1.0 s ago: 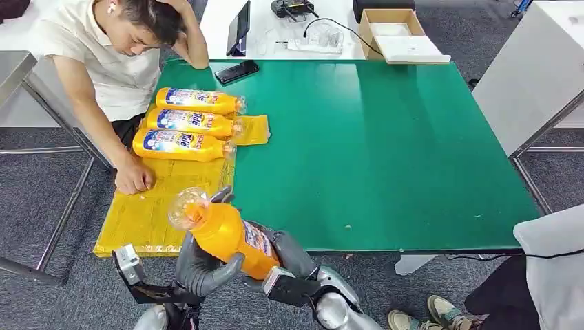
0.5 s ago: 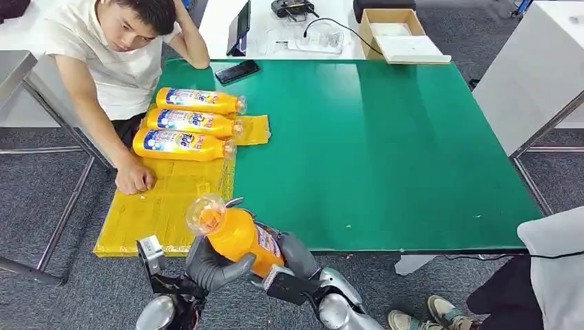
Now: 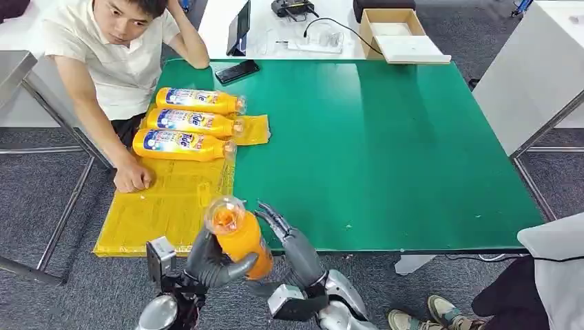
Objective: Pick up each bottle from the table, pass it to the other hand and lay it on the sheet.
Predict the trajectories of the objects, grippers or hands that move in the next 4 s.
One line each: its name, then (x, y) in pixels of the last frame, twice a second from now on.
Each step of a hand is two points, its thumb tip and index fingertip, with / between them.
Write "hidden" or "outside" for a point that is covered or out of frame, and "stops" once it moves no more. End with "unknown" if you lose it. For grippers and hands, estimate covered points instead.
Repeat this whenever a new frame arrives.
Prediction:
orange Tide bottle: (240, 239) (211, 228) (174, 214) (184, 203) (187, 199) (188, 195) (190, 191) stops
left robot hand: (255, 257)/(243, 202) (229, 243)/(200, 202) (200, 232)/(185, 186) (207, 220)/(214, 180) (209, 216)/(220, 177) (218, 217)/(230, 176) (241, 222)/(252, 176) (261, 224)/(255, 169) (267, 224)/(233, 160)
right robot hand: (246, 284)/(255, 211) (284, 293)/(286, 215) (333, 283)/(335, 205) (332, 271)/(334, 195) (324, 267)/(324, 197) (319, 268)/(318, 201) (317, 269)/(317, 203) (324, 267)/(325, 204) (334, 264)/(337, 202)
seated person's left hand (as seen in image): (148, 185)/(141, 188) (132, 186)/(121, 197) (122, 188)/(112, 202) (120, 189)/(111, 203) (120, 189)/(112, 203) (120, 189)/(112, 203) (118, 189)/(110, 203) (143, 140)/(139, 148) (195, 47)/(201, 42)
standing person's hand: outside outside (561, 69)/(543, 88) (530, 76)/(515, 93) (564, 56)/(546, 75) outside outside outside outside

